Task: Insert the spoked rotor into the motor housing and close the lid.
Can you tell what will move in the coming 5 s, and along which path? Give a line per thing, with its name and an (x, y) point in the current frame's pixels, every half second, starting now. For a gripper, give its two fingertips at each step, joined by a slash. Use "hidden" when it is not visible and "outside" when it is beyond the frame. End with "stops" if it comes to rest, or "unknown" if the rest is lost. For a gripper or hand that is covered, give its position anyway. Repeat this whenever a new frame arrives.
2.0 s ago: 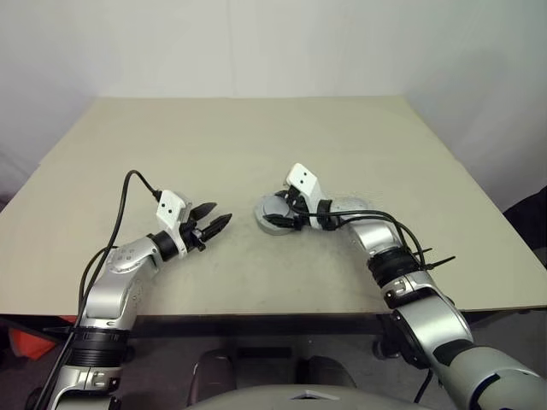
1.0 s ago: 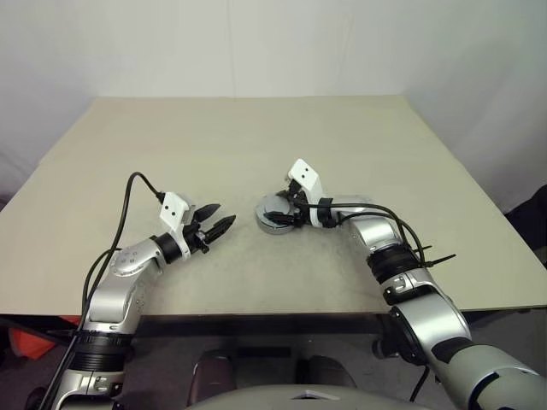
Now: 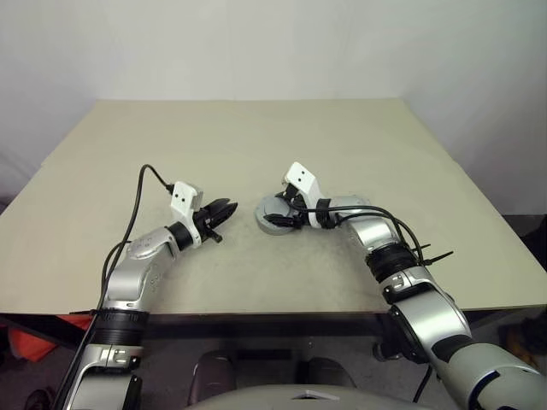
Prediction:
grey round motor housing with lid: (276, 214) (277, 214) (277, 214) (279, 214) (279, 214) (283, 214) (277, 212) (269, 210) (264, 203) (262, 203) (258, 203)
left gripper: (238, 202)/(230, 199) (248, 205)/(241, 203) (258, 207)/(252, 207) (265, 208)/(260, 209) (266, 206)/(261, 208) (270, 206)/(264, 209) (265, 204)/(259, 207) (257, 202)/(252, 205) (253, 194)/(248, 198) (251, 206)/(246, 209) (248, 213)/(243, 217)
right gripper: (263, 216)/(275, 195) (263, 216)/(276, 195) (263, 215)/(276, 195) (265, 217)/(280, 193) (274, 196)/(291, 170) (308, 197)/(316, 194) (297, 198)/(307, 208) (273, 198)/(288, 216) (264, 196)/(277, 213) (258, 198)/(274, 214) (253, 198)/(269, 213)

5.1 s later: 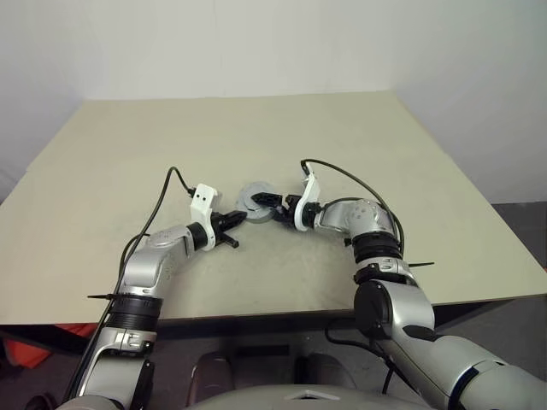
grey round motor housing with lid: (257, 202) (254, 197) (252, 174) (247, 148) (231, 158) (225, 160) (227, 164) (229, 167) (195, 184) (162, 202) (157, 203)
left gripper: (247, 214)/(242, 217) (244, 214)/(238, 218) (219, 196)/(215, 202) (201, 179)/(197, 187) (200, 159)/(200, 176) (208, 145)/(213, 173) (215, 148)/(217, 174) (222, 151)/(221, 175) (187, 168)/(189, 190) (153, 188)/(157, 208) (141, 181)/(150, 210)
right gripper: (251, 197)/(268, 213) (254, 194)/(266, 207) (255, 169)/(263, 187) (253, 142)/(257, 165) (237, 150)/(244, 172) (231, 153)/(238, 175) (232, 156)/(239, 177) (232, 159)/(240, 179) (246, 154)/(257, 174) (258, 148)/(272, 169) (256, 149)/(270, 171)

